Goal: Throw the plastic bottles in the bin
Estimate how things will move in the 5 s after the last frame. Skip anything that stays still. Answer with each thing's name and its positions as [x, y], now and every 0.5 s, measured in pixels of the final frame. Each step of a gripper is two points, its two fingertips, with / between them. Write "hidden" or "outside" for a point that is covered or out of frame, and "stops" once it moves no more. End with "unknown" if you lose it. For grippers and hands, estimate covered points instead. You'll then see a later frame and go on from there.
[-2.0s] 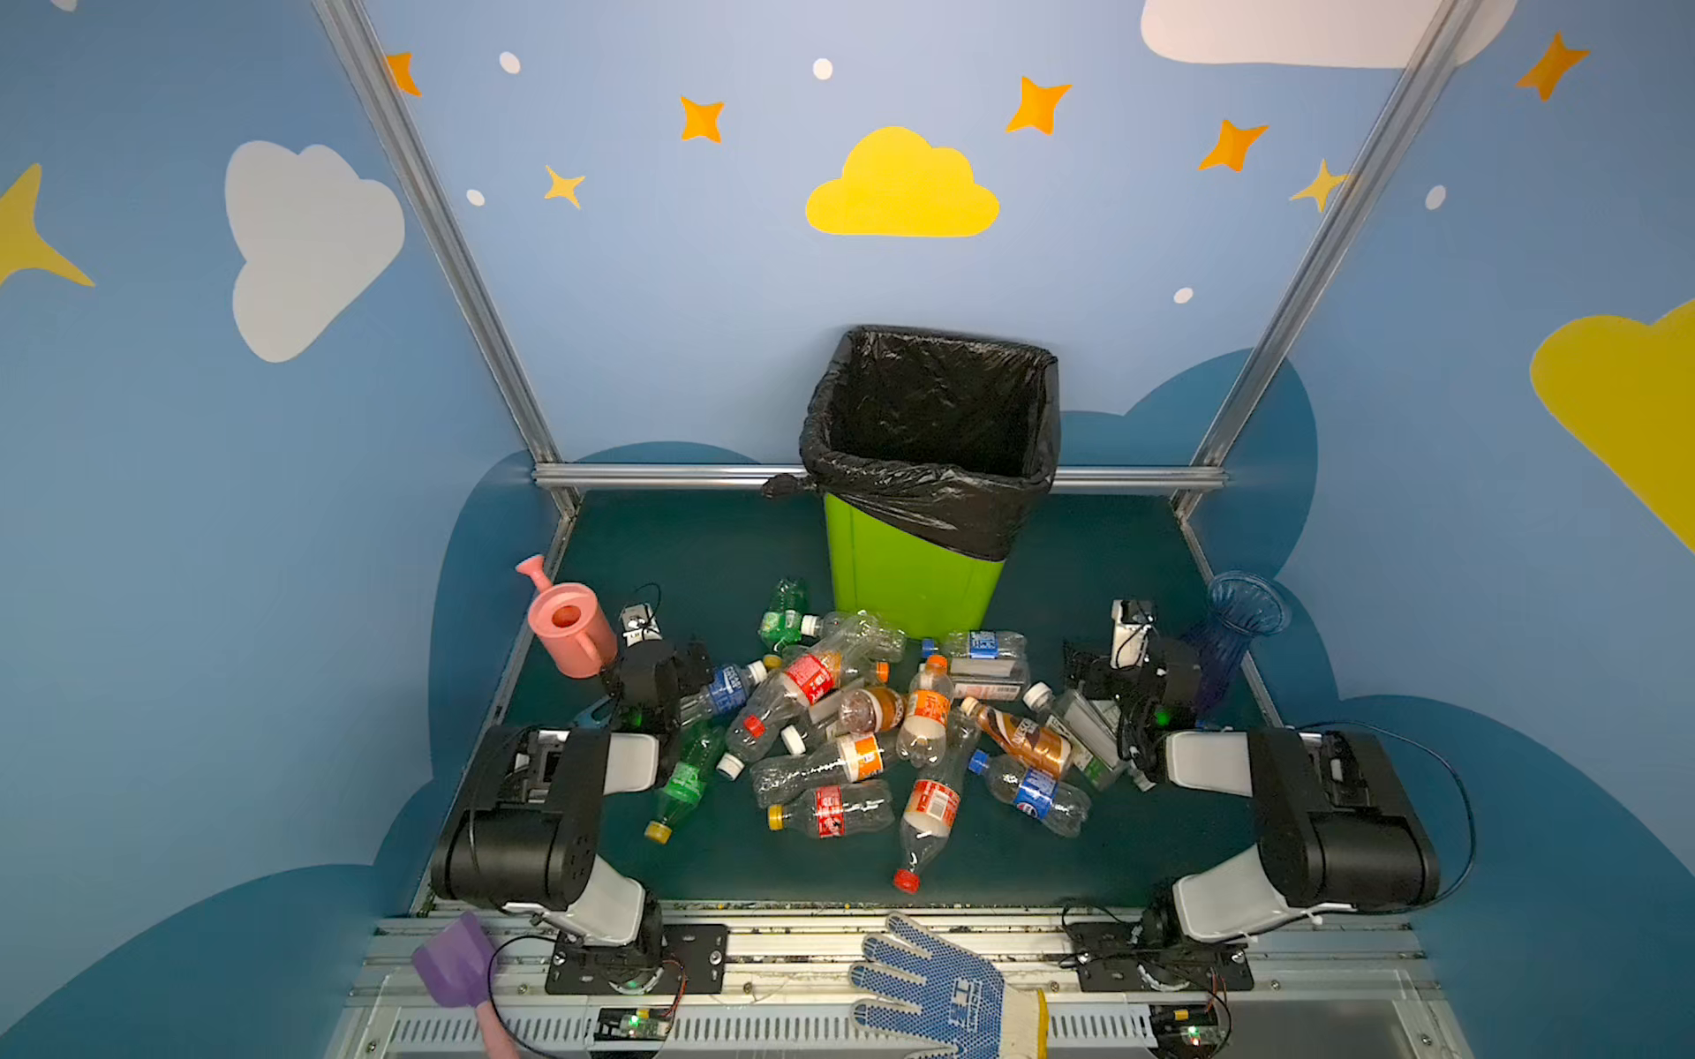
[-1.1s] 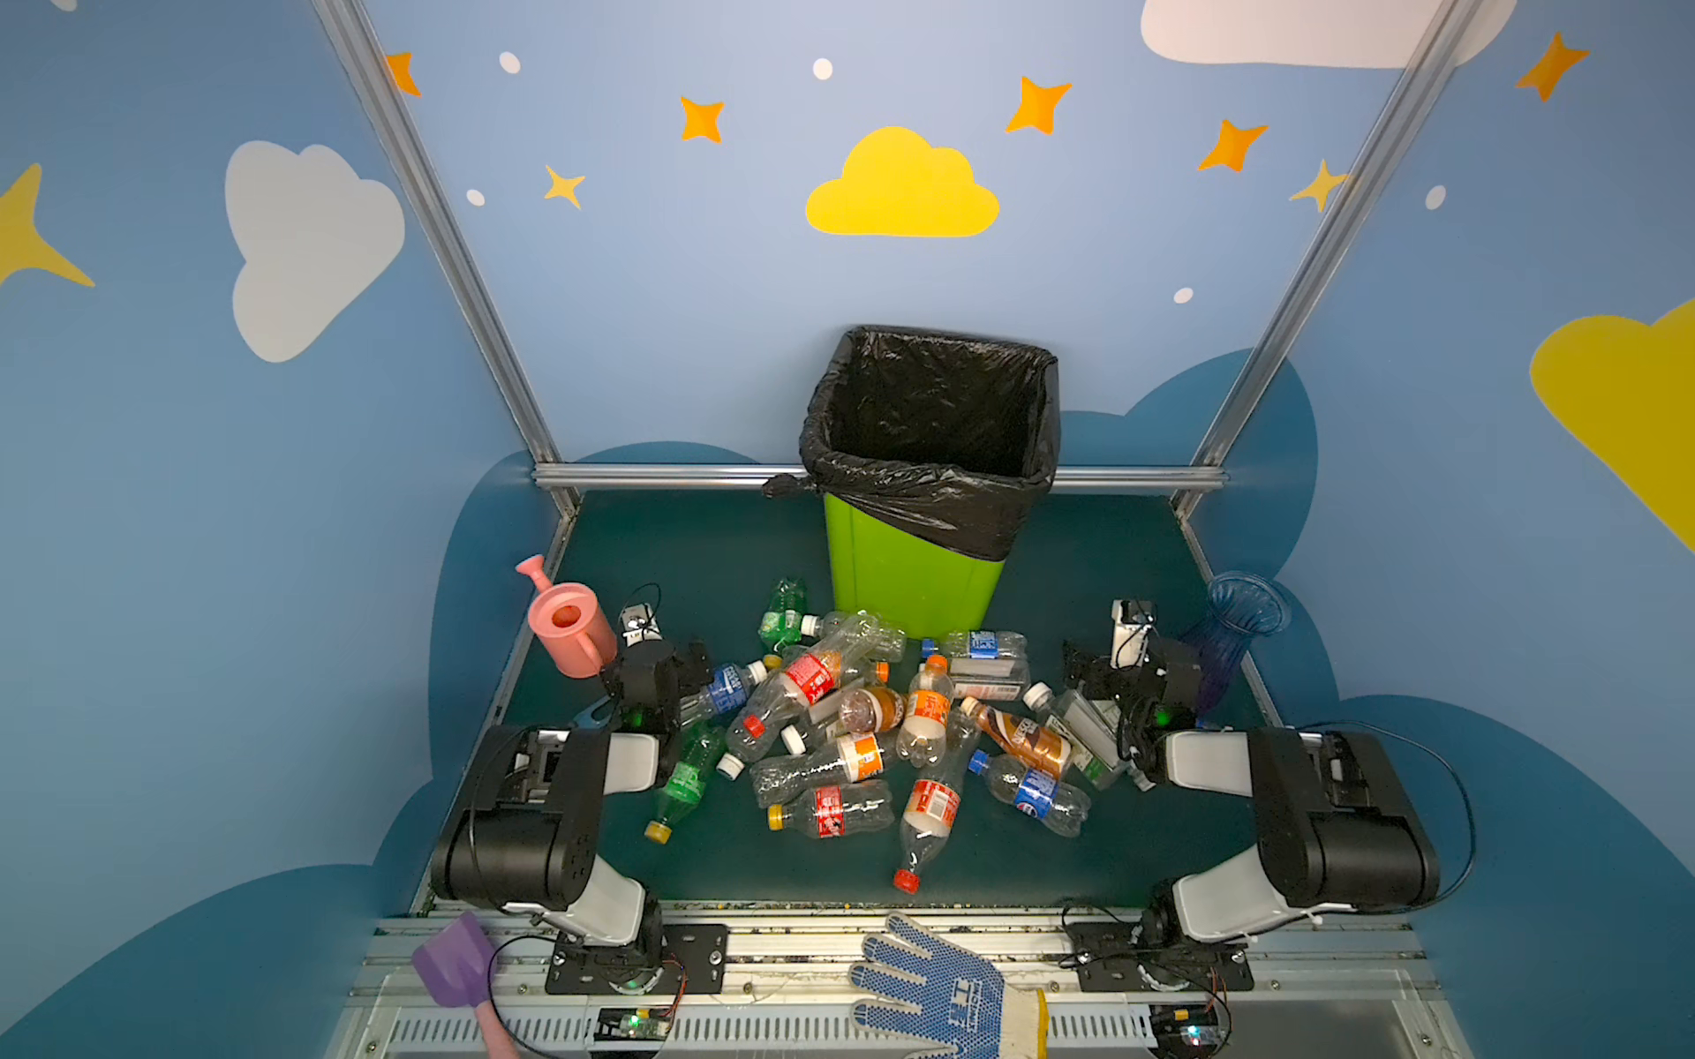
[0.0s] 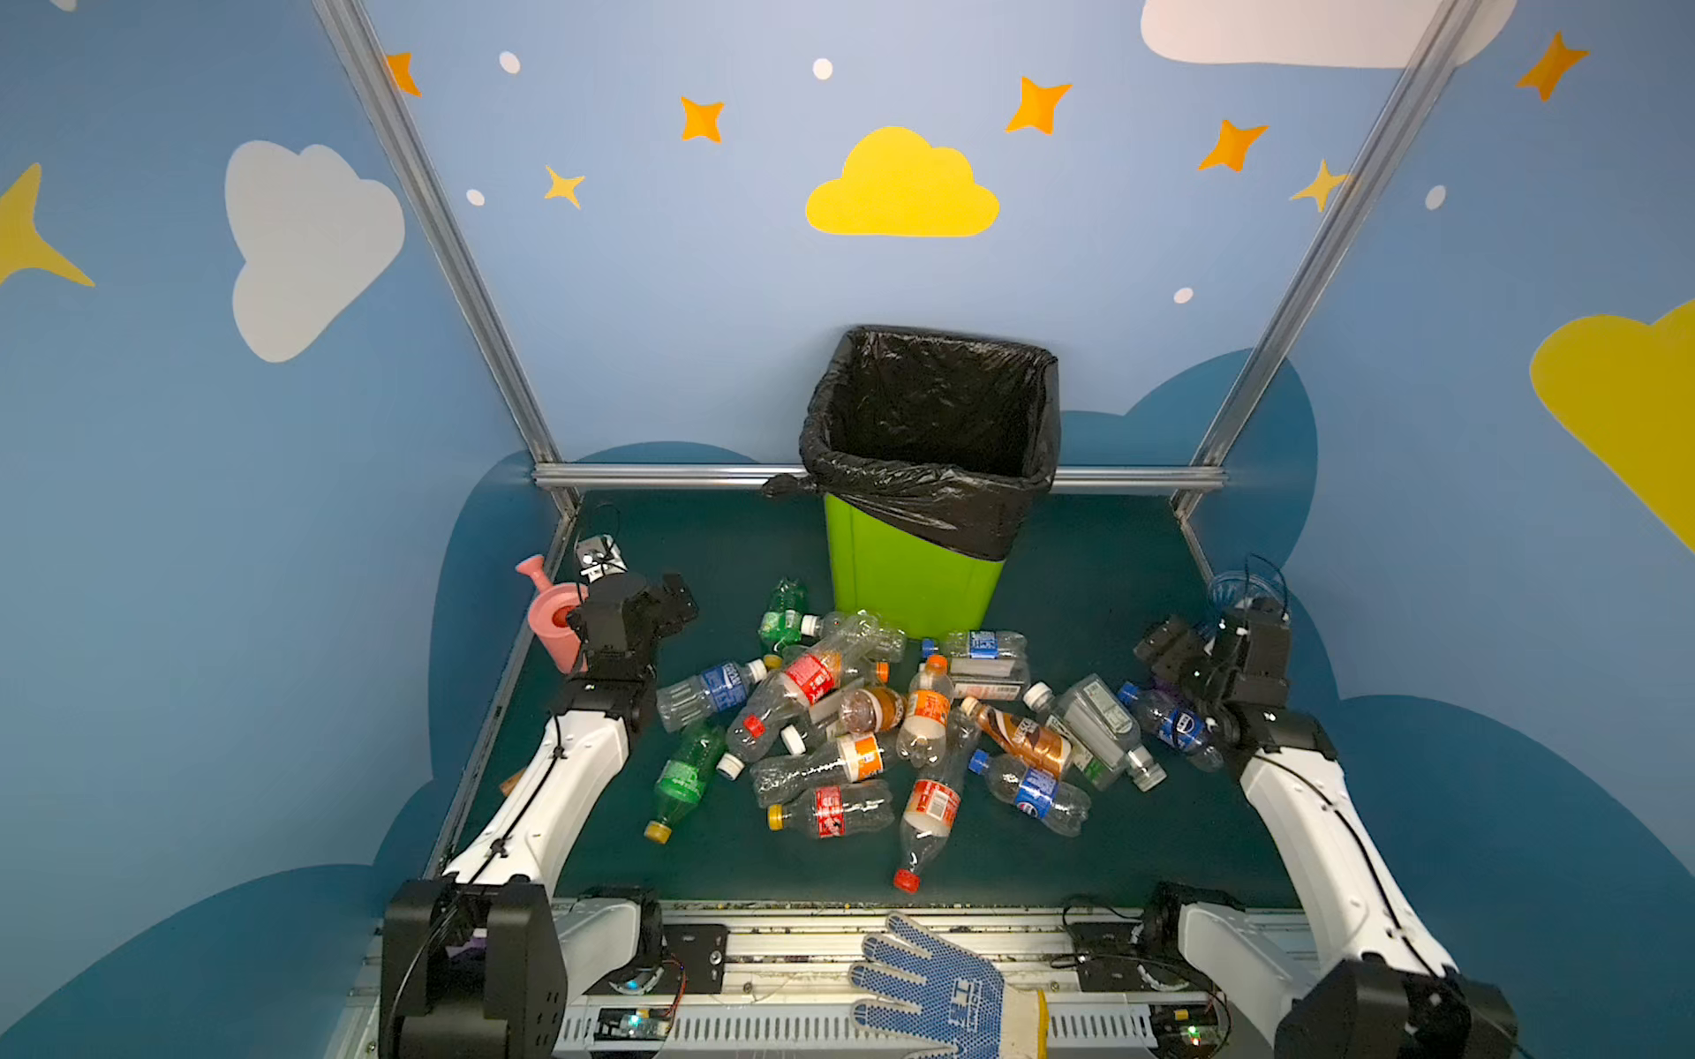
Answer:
clear square bottle: [1112, 731] [1112, 731] [1112, 731] [1112, 731] [1112, 731] [1112, 733] [1112, 733] [1112, 733] [1155, 620] [1192, 484] [993, 433]
left gripper: [599, 577]/[681, 575] [636, 583]/[713, 583] [637, 584]/[714, 584] [638, 586]/[715, 586] [638, 588]/[715, 588] [638, 590]/[715, 590] [638, 590]/[715, 590] [638, 593]/[715, 593] [635, 604]/[711, 602] [630, 618]/[707, 612] [622, 629]/[701, 624]
right gripper: [1136, 649]/[1184, 617] [1116, 695]/[1169, 660] [1095, 708]/[1149, 672] [1082, 712]/[1138, 679] [1078, 705]/[1136, 683] [1076, 704]/[1136, 688] [1073, 702]/[1136, 693] [1081, 706]/[1134, 700] [1131, 603]/[1180, 598] [1177, 475]/[1224, 472] [1039, 365]/[1063, 396]

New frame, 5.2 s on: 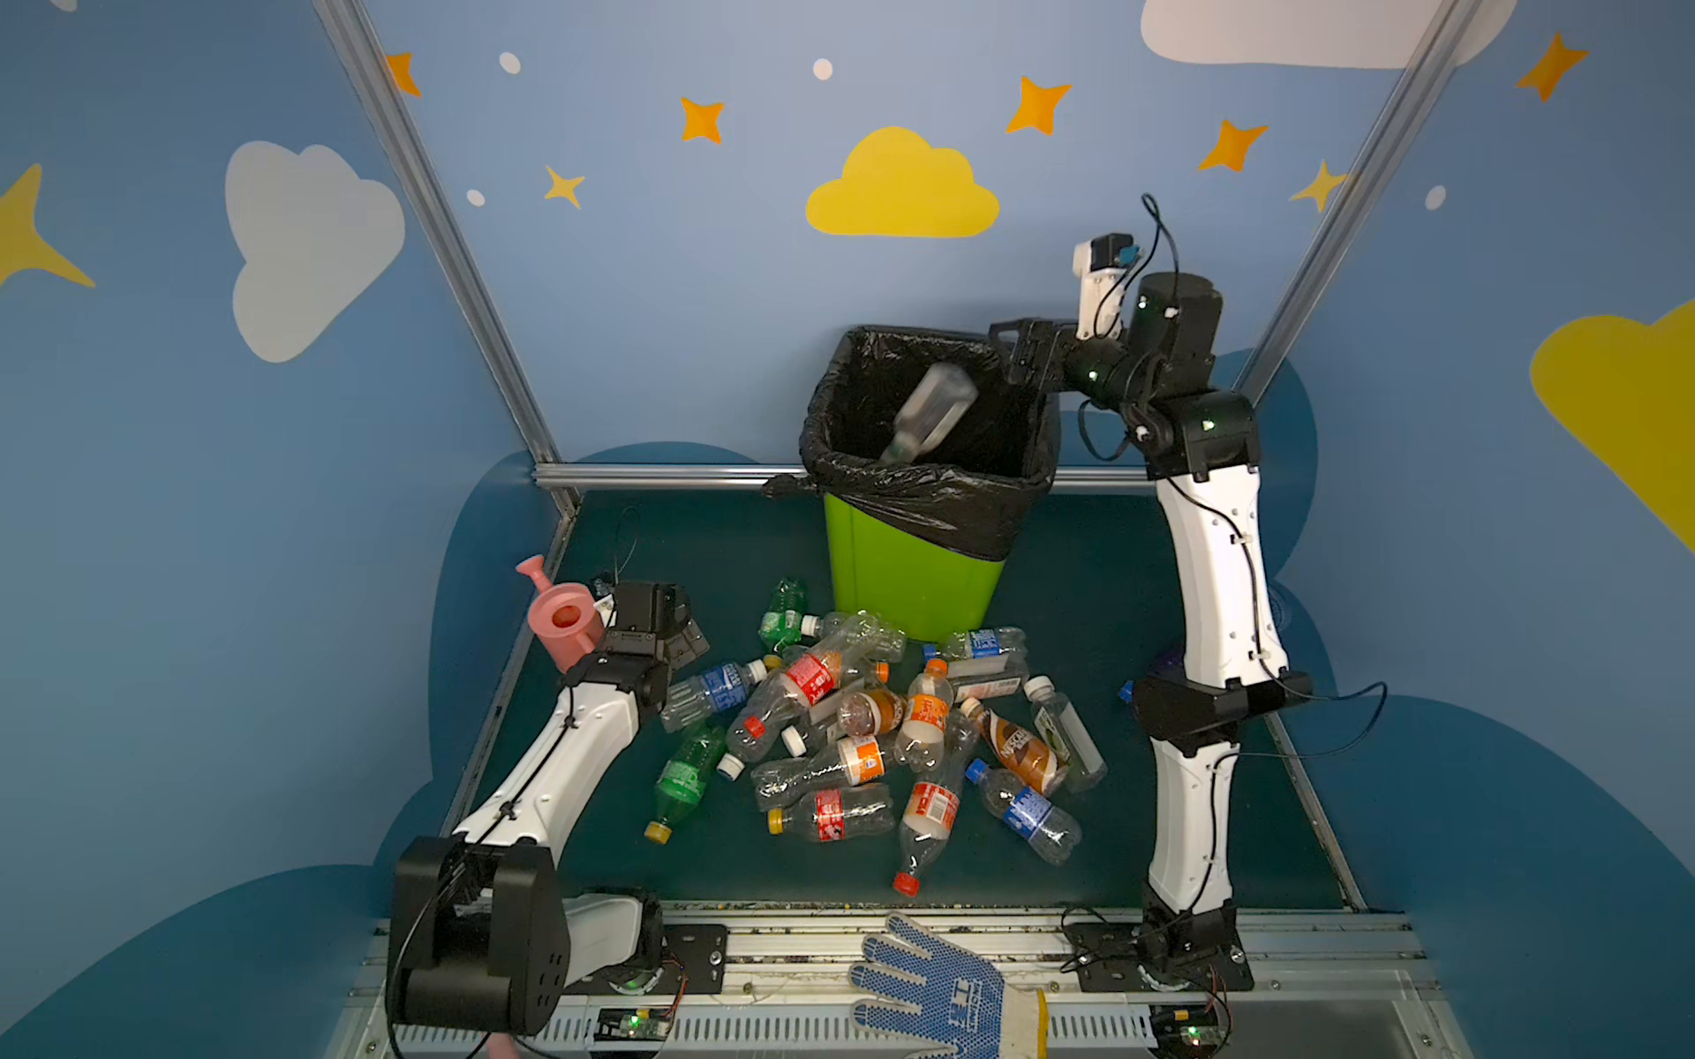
right gripper: [993, 328]/[1009, 371] [1120, 393]/[1126, 463] [1176, 530]/[1190, 608] [1184, 704]/[1215, 776] [1189, 704]/[1208, 778] [1196, 703]/[1209, 770] [1202, 702]/[1210, 762] [1205, 708]/[1216, 774] [1208, 715]/[1221, 786] [1212, 710]/[1221, 779] [1218, 704]/[1221, 770]

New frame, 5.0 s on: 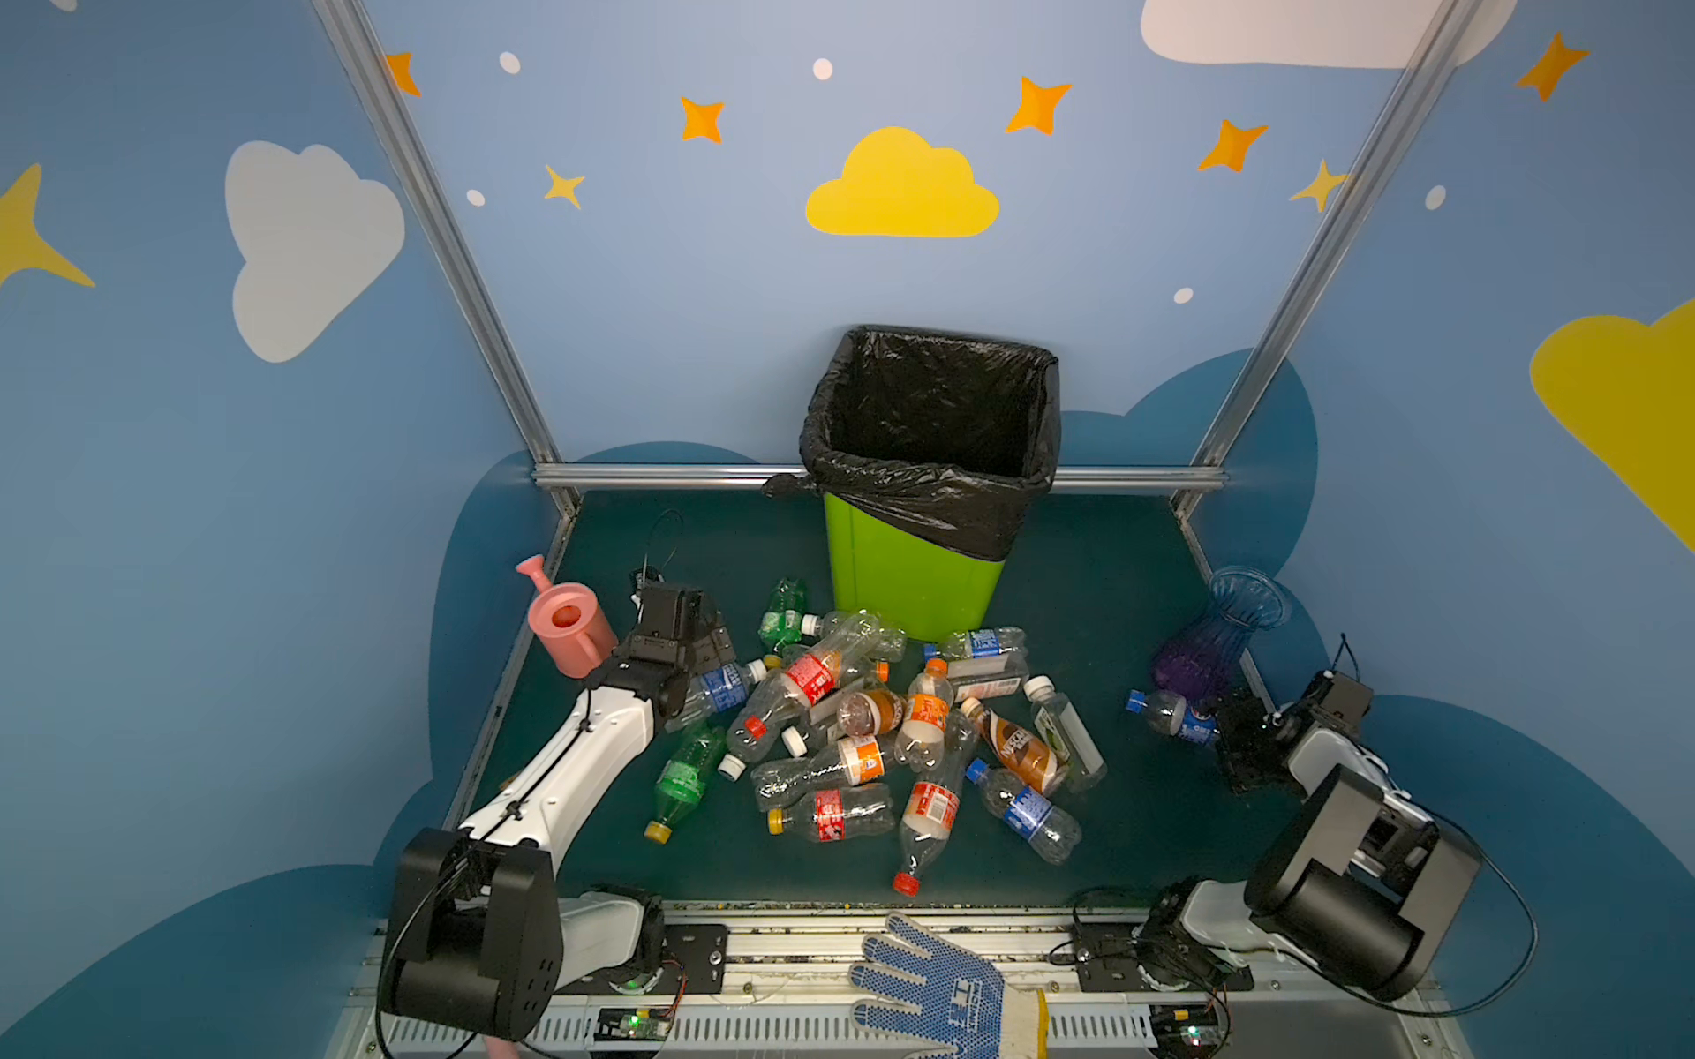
blue-capped bottle with blue label: [1189, 723] [1189, 731] [1189, 731] [1189, 731] [1192, 735] [1198, 743] [1223, 710] [1305, 506] [1361, 360] hidden hidden
left gripper: [649, 633]/[728, 633] [649, 633]/[728, 633] [649, 633]/[728, 633] [649, 633]/[728, 633] [649, 633]/[728, 633] [649, 633]/[728, 633] [647, 633]/[726, 633] [642, 633]/[721, 631] [634, 634]/[713, 630] [644, 635]/[721, 636] [689, 634]/[761, 648]
right gripper: [1218, 704]/[1221, 770] [1210, 733]/[1224, 815] [1221, 707]/[1232, 797] [1219, 706]/[1218, 793] [1217, 707]/[1216, 786] [1212, 713]/[1220, 775] [1234, 685]/[1246, 739] [1312, 477]/[1318, 539] [1228, 331]/[1236, 386] [1099, 359]/[1113, 410] [1172, 485]/[1195, 549]

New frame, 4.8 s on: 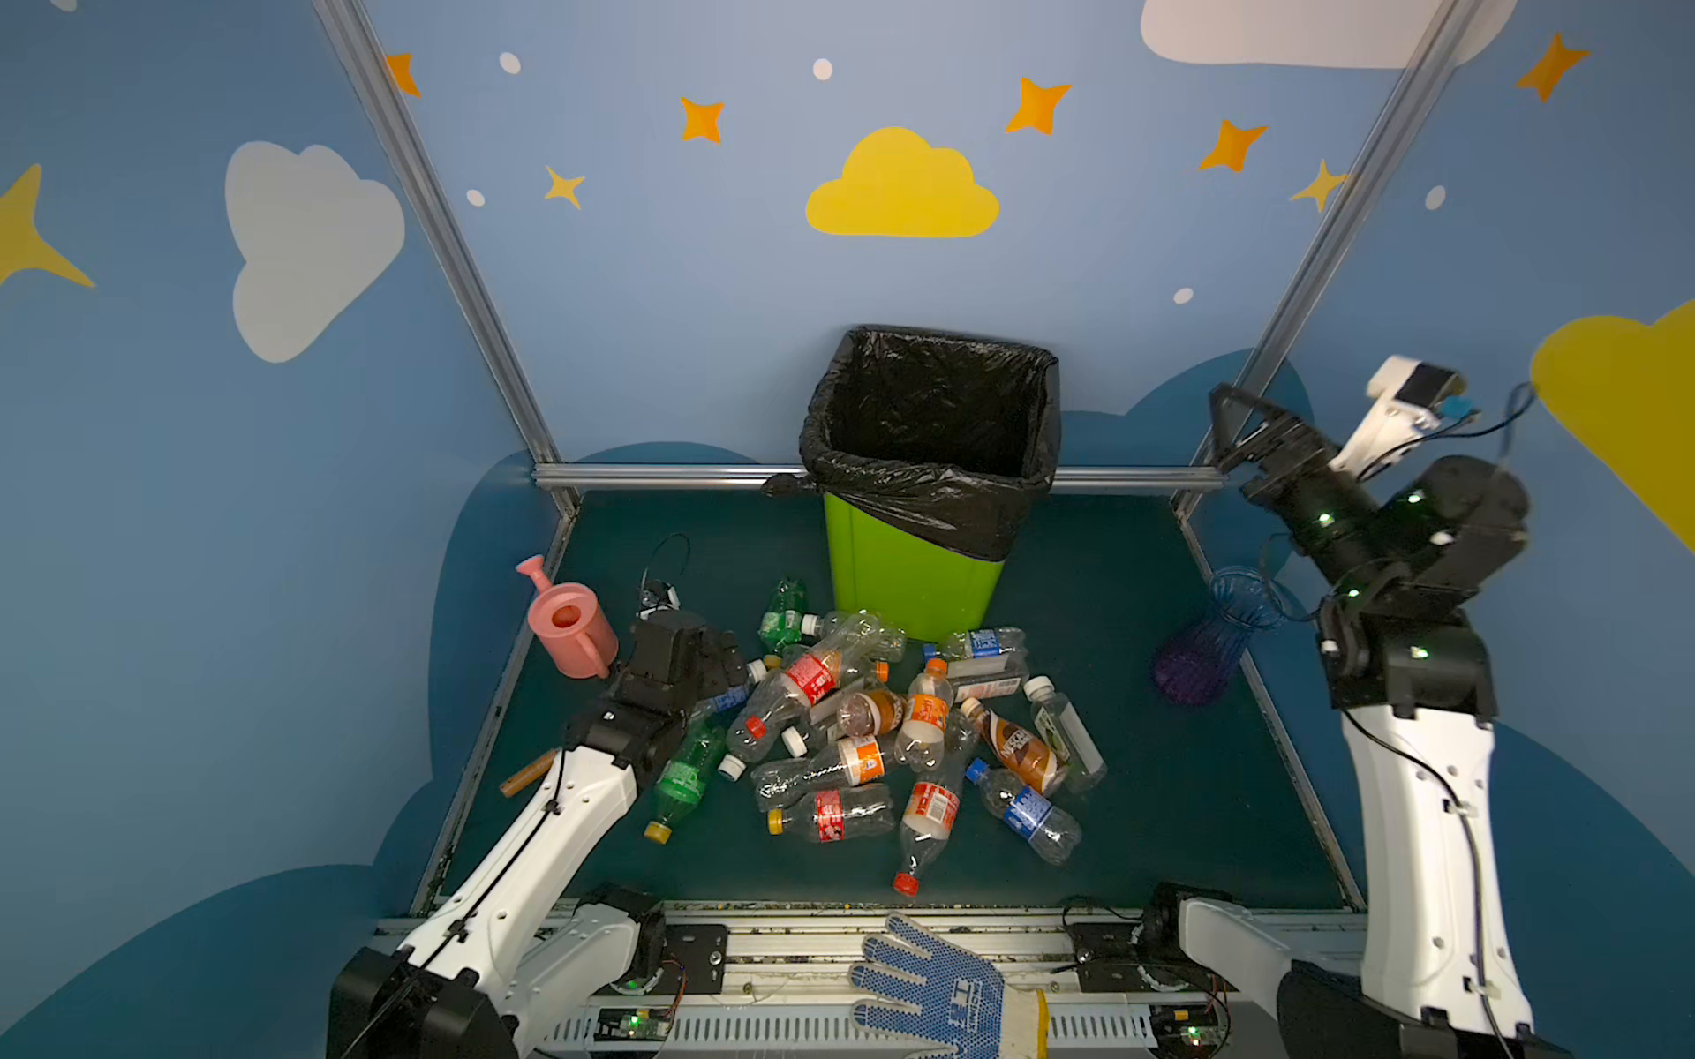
clear bottle with green-white label: [1065, 733] [1065, 733] [1065, 733] [1065, 733] [1071, 730] [1098, 686] [1209, 470] [1287, 252] hidden hidden hidden
left gripper: [667, 635]/[742, 646] [720, 633]/[789, 651] [726, 633]/[795, 649] [686, 635]/[758, 646] [658, 647]/[733, 657] [649, 654]/[724, 661] [625, 670]/[702, 675] [610, 693]/[690, 696] [607, 701]/[687, 704] [625, 700]/[707, 706] [651, 723]/[727, 732]
right gripper: [1218, 389]/[1221, 466] [1102, 630]/[1155, 675] [1065, 699]/[1102, 733] [1054, 717]/[1107, 704] [1050, 724]/[1105, 708] [1076, 684]/[1123, 678] [1183, 487]/[1239, 489] [1217, 288]/[1268, 317] [1085, 376]/[1110, 436] [1145, 497]/[1165, 549] [1145, 592]/[1173, 641]

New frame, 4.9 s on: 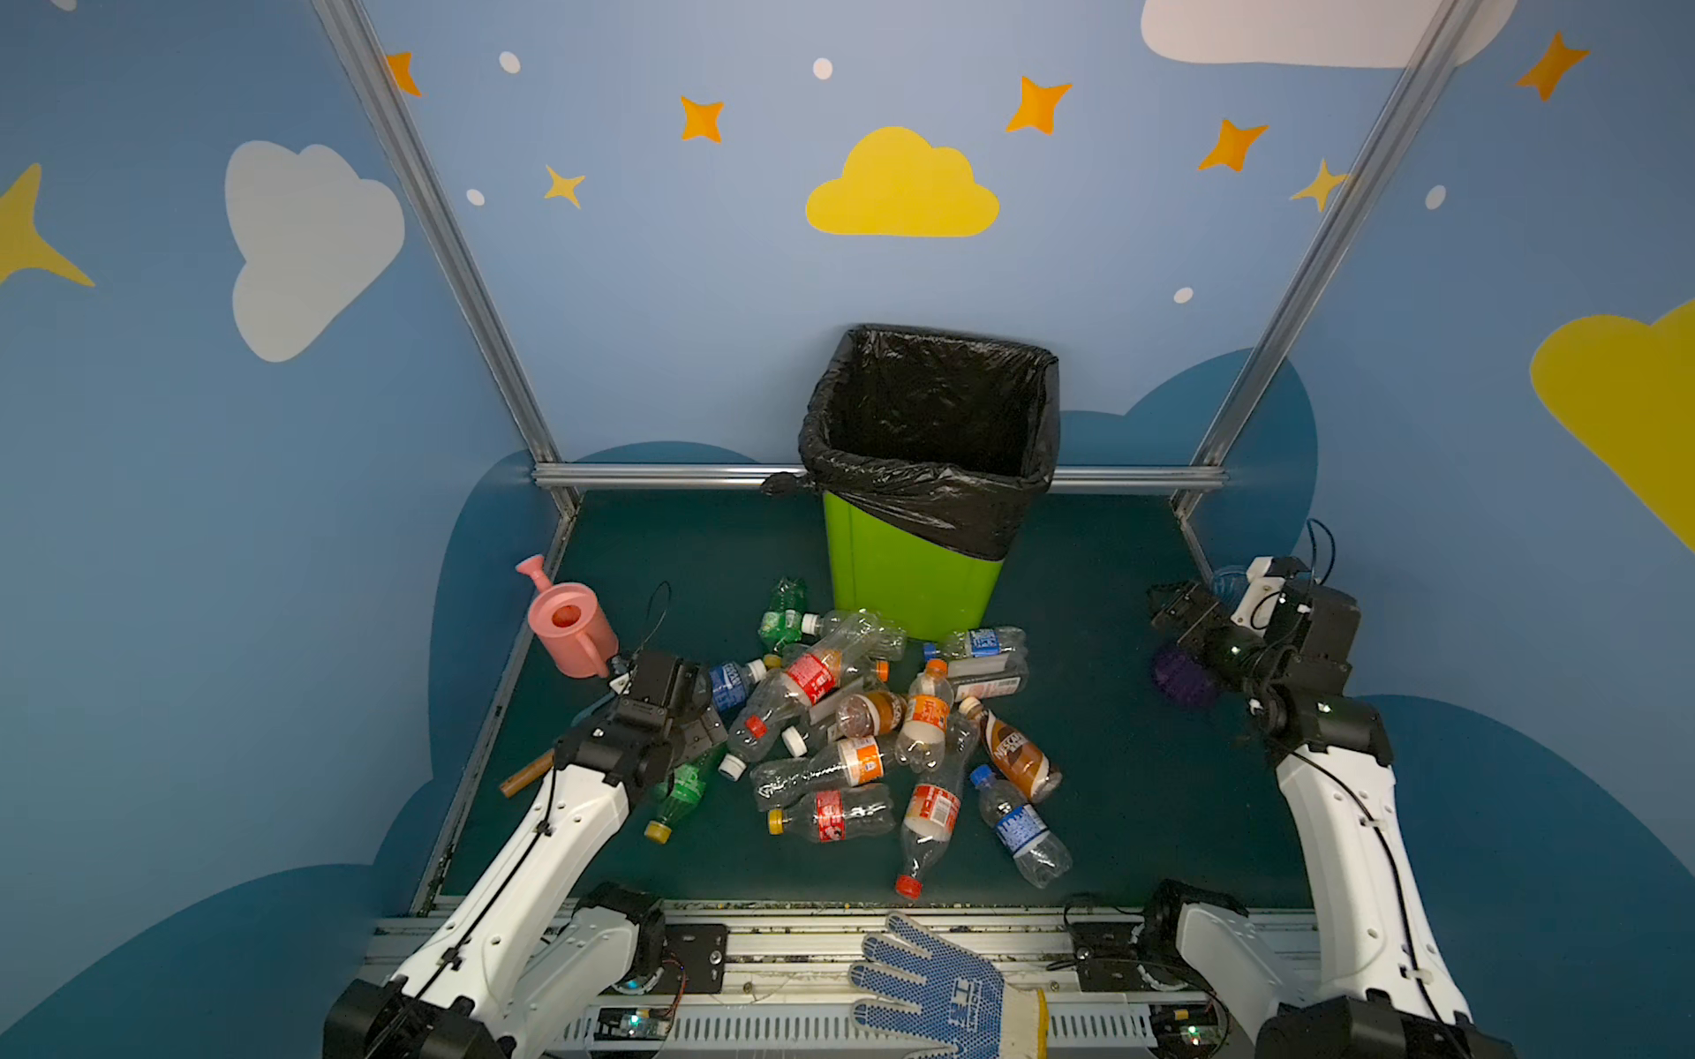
green bottle with yellow cap: [686, 778] [686, 778] [690, 778] [695, 778] [699, 777] [703, 774] [649, 659] [564, 355] hidden hidden hidden
left gripper: [649, 717]/[726, 725] [660, 744]/[731, 757] [662, 754]/[734, 764] [664, 764]/[738, 770] [669, 768]/[737, 771] [675, 768]/[733, 767] [622, 665]/[675, 651] [543, 379]/[596, 334] [755, 322]/[829, 296] [776, 299]/[871, 294] [726, 553]/[797, 553]
right gripper: [1147, 590]/[1173, 638] [1139, 601]/[1171, 651] [1139, 602]/[1171, 652] [1139, 603]/[1171, 653] [1142, 605]/[1173, 656] [1147, 608]/[1177, 658] [1159, 611]/[1188, 661] [1173, 606]/[1197, 659] [1171, 616]/[1195, 669] [1152, 638]/[1184, 694] [1115, 649]/[1157, 710]

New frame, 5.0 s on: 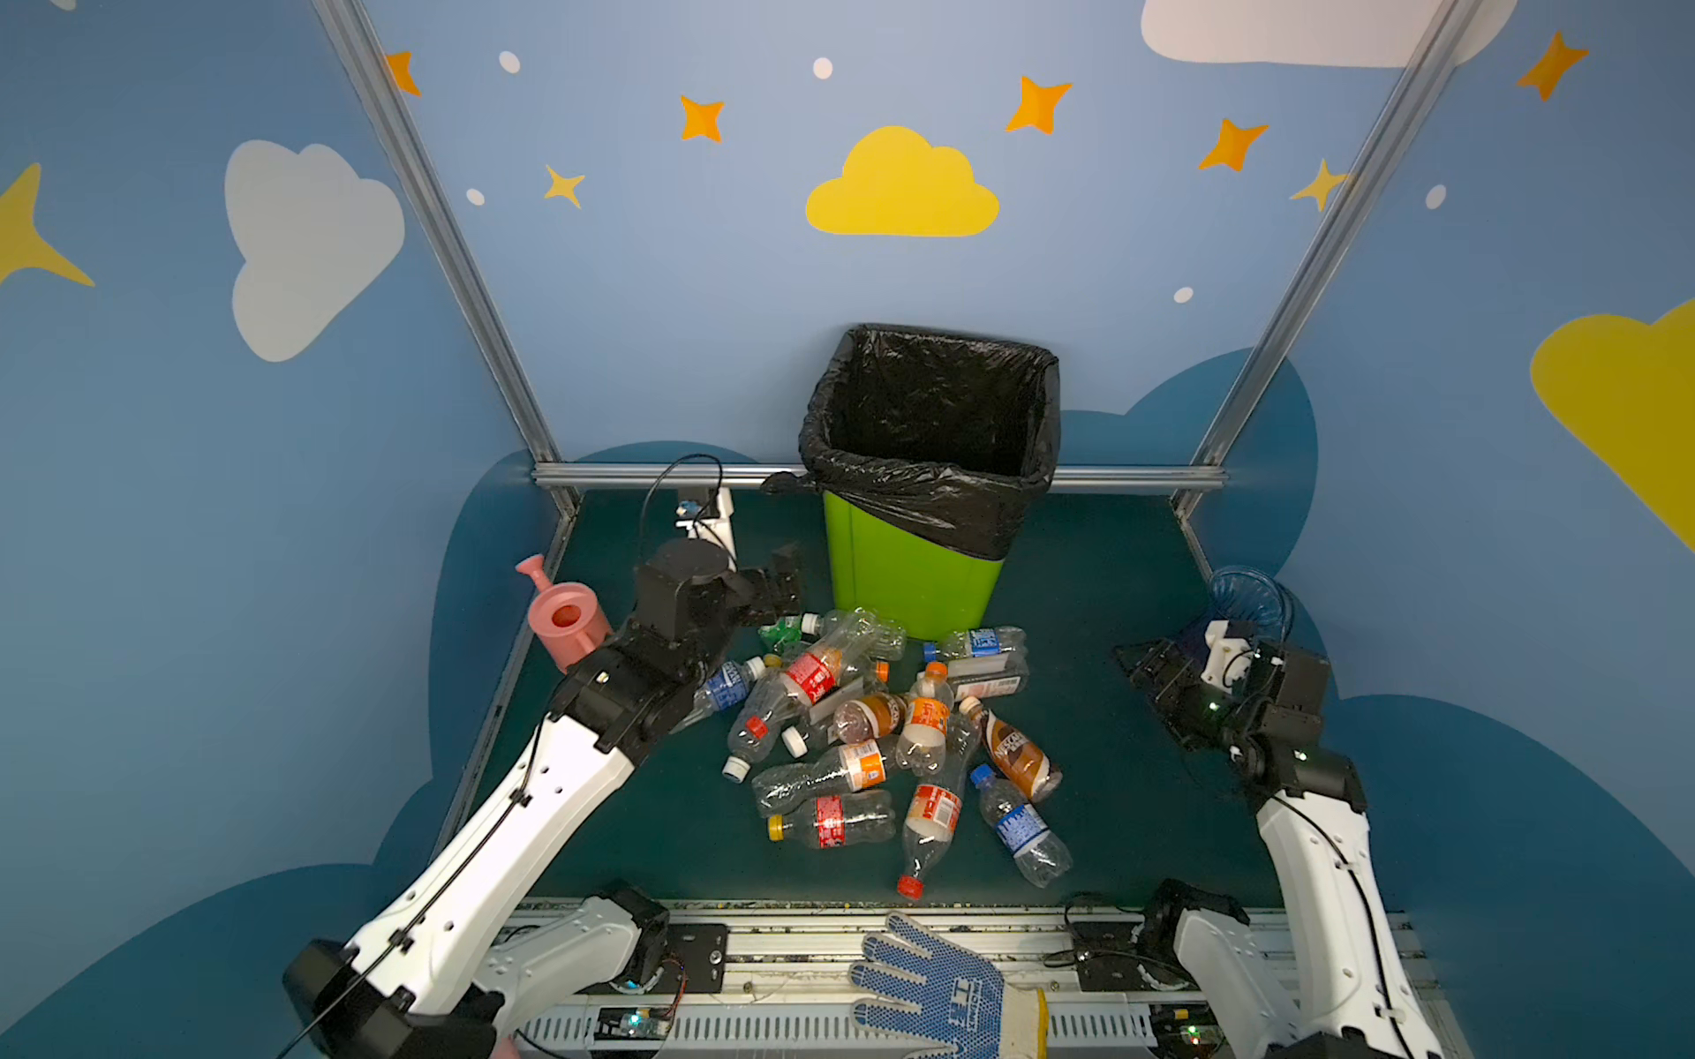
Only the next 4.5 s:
white-capped bottle with blue label: [710, 694] [710, 694] [710, 694] [710, 694] [710, 694] [710, 695] [710, 696] [683, 630] [532, 376] hidden
left gripper: [726, 553]/[797, 553] [638, 635]/[710, 662] [667, 651]/[716, 693] [688, 658]/[726, 701] [695, 661]/[735, 704] [698, 667]/[734, 706] [699, 670]/[734, 707] [665, 612]/[710, 638] [524, 400]/[588, 365] [708, 356]/[783, 328]
right gripper: [1115, 649]/[1157, 710] [1073, 646]/[1123, 704] [1066, 650]/[1119, 709] [1071, 651]/[1122, 710] [1077, 653]/[1127, 712] [1076, 656]/[1128, 716] [1078, 657]/[1131, 717] [1083, 654]/[1133, 715] [1089, 638]/[1139, 696] [1102, 634]/[1150, 693]

